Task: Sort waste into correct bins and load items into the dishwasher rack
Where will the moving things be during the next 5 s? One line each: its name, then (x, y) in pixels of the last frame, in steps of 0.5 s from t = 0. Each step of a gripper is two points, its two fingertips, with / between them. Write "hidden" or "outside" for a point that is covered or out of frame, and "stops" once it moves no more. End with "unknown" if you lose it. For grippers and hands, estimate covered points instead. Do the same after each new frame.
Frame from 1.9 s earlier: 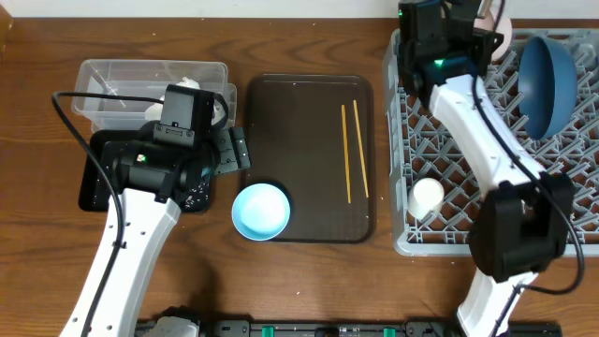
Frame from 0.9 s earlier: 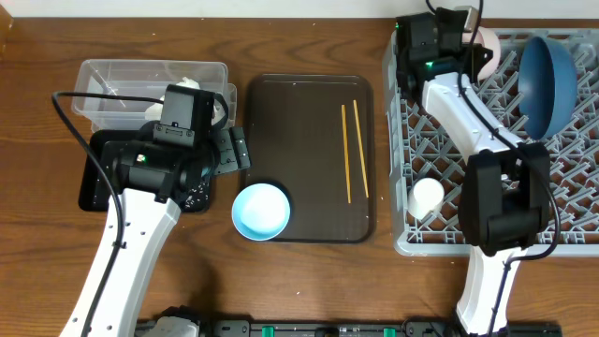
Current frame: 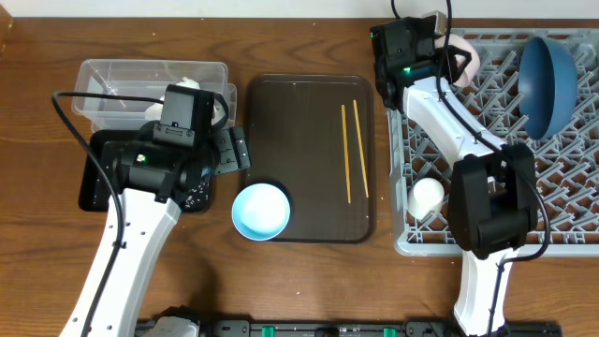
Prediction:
pink bowl: (458, 60) (443, 84) (437, 88) hidden (437, 88) stops
light blue bowl: (261, 212) (261, 212) (261, 212) (261, 212) (261, 212) (262, 210) (265, 207) (323, 141) hidden (511, 113) (489, 112)
robot's right gripper: (456, 58)/(470, 56) (421, 62)/(441, 57) (393, 58)/(424, 51) (333, 111)/(363, 104) (305, 152)/(333, 146) (278, 192)/(296, 188) (287, 200)/(287, 200) (356, 138)/(356, 138) (522, 135)/(522, 135) (525, 113)/(525, 113) (500, 112)/(500, 112)

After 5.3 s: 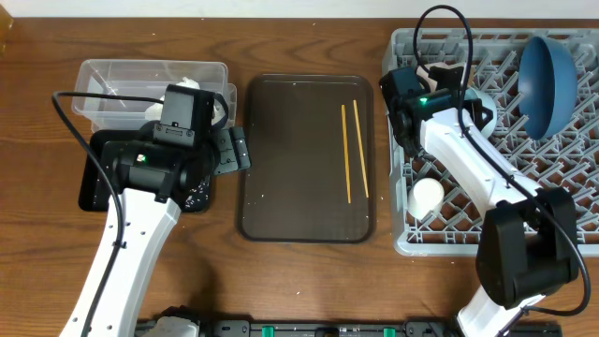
light blue bowl: (475, 114) (485, 124) (485, 129) (480, 134) (472, 138) (446, 149) stops
wooden chopstick: (346, 154) (346, 154) (346, 154) (346, 154) (346, 154) (346, 154) (346, 154) (346, 154) (348, 154) (350, 157) (374, 123)
robot's right gripper: (489, 115)/(489, 115) (492, 117)/(492, 117) (495, 121)/(495, 121) (495, 125)/(495, 125) (449, 123)/(479, 110) (399, 95)/(442, 77) (314, 113)/(339, 106) (327, 152)/(345, 151) (342, 159)/(357, 159) (350, 162)/(350, 162) (381, 127)/(381, 127)

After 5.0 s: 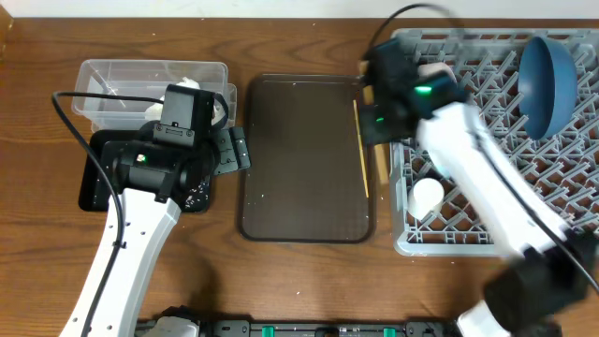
wooden chopstick: (374, 123) (500, 126) (494, 139) (484, 160) hidden (484, 160) stops
robot's right gripper: (381, 127)/(381, 127) (501, 126)/(501, 126) (496, 135)/(503, 135) (473, 114)/(483, 114) (367, 100)/(384, 95) (359, 113)/(374, 109) (360, 110)/(375, 107) (357, 129)/(371, 125) (355, 136)/(368, 132) (353, 137)/(366, 134) (353, 140)/(357, 139)

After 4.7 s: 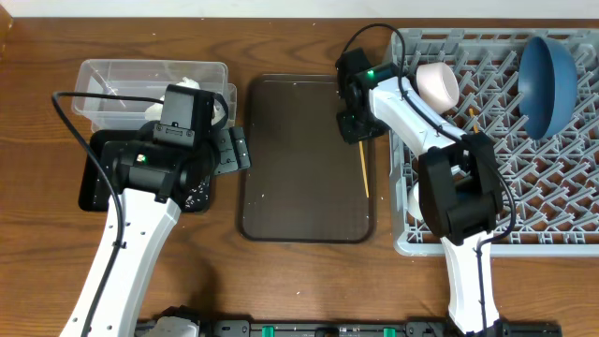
wooden chopstick: (361, 149) (358, 149) (359, 148) (377, 113) (452, 100) (488, 113) (508, 134) (493, 140) (486, 147) stops
robot's right gripper: (353, 138)/(365, 134) (355, 140)/(355, 140) (357, 142)/(357, 142) (370, 95)/(370, 95) (457, 82)/(457, 82) (487, 93)/(487, 93) (507, 113)/(507, 113) (490, 112)/(517, 108) (469, 99)/(509, 91) (436, 108)/(492, 88) (411, 125)/(464, 104)

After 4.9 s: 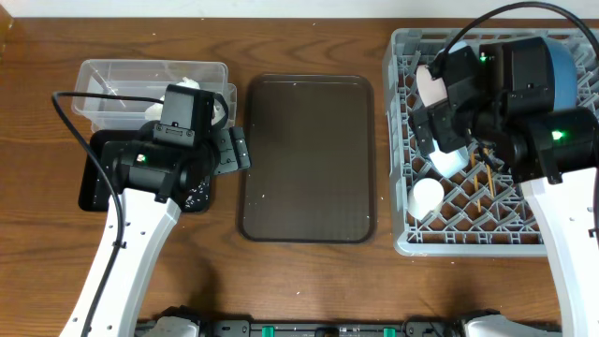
robot's left gripper: (192, 154)/(238, 148) (192, 154)/(238, 148) (192, 154)/(238, 148) (192, 154)/(238, 148) (192, 154)/(238, 148) (192, 154)/(238, 148) (192, 154)/(238, 148) (192, 154)/(238, 148) (189, 153)/(235, 148) (161, 133)/(210, 129) (159, 182)/(207, 182)
robot's right gripper: (410, 122)/(463, 100) (412, 137)/(466, 118) (426, 133)/(482, 116) (443, 136)/(504, 119) (450, 107)/(517, 87) (426, 183)/(481, 168) (422, 199)/(474, 185) stops

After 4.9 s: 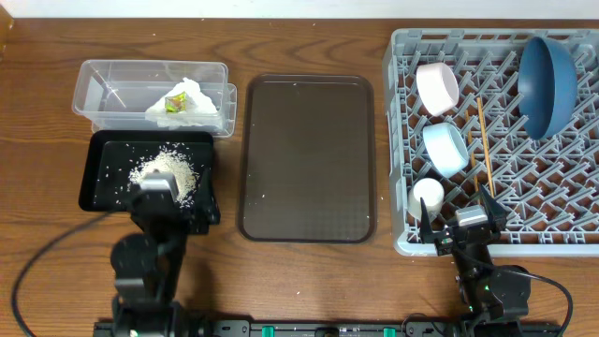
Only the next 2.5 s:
robot's left gripper: (156, 174)/(204, 174) (168, 191)/(213, 191) stops

